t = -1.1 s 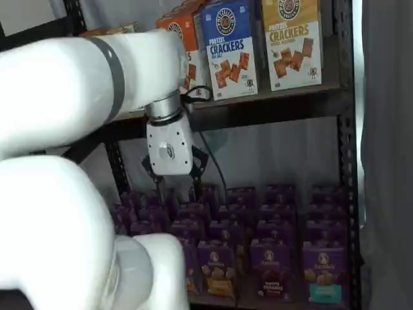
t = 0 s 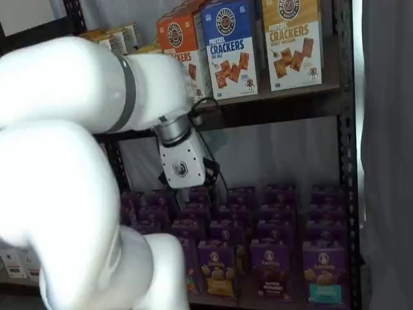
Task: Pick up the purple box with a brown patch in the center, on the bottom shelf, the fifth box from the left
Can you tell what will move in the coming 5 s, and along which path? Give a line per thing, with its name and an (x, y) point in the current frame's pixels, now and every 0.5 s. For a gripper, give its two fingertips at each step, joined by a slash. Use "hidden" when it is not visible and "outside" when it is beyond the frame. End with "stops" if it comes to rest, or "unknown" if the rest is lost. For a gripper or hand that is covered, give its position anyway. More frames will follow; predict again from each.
gripper: (184, 204)/(213, 200) (193, 214)/(221, 211) (198, 221)/(225, 218) (203, 228)/(231, 227) (208, 236)/(235, 235) (213, 242)/(239, 241) (219, 244)/(245, 243) (224, 245)/(248, 244) (229, 243)/(254, 243) (235, 243)/(259, 243) (240, 243)/(264, 242)

